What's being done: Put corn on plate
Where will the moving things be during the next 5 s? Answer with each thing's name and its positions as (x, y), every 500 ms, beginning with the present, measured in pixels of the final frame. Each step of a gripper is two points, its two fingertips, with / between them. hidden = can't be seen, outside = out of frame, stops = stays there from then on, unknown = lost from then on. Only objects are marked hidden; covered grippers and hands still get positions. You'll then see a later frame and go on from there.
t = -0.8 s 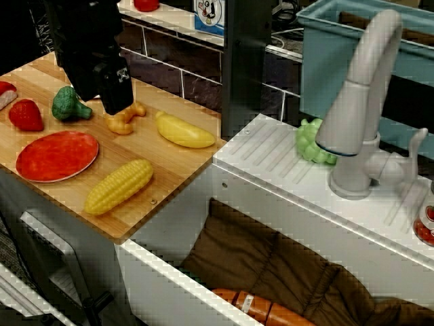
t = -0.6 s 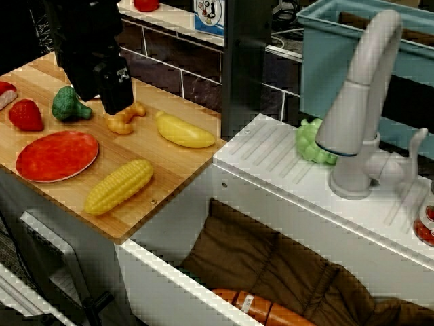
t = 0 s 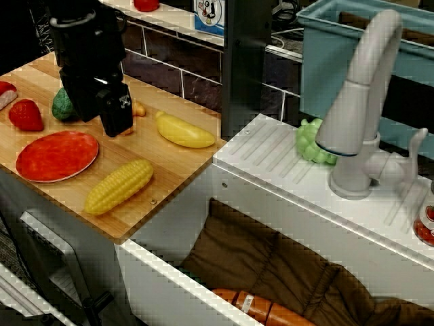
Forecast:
yellow toy corn cob: (119, 187) (119, 187) (119, 187) (119, 187) (115, 188) (115, 163) (115, 138) (96, 90) (62, 117) (71, 134) (68, 122)
black robot gripper: (118, 132)/(87, 119) (130, 155)/(98, 140) (137, 171)/(103, 158) (133, 179)/(98, 166) (126, 194)/(92, 180) (128, 171)/(96, 158) (130, 148)/(101, 135) (109, 100)/(80, 88) (73, 130)/(46, 116) (82, 148)/(57, 134) (78, 136)/(53, 122)

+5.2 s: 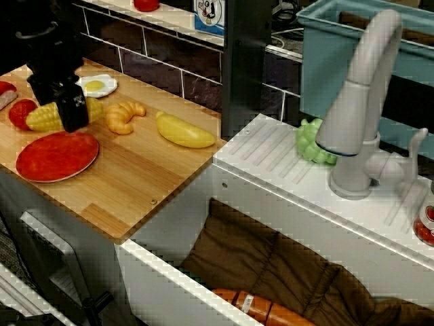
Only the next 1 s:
yellow toy corn cob: (65, 115) (62, 140) (59, 149)
black robot gripper: (75, 128)/(50, 114) (67, 121)/(39, 111) (65, 120)/(37, 111)

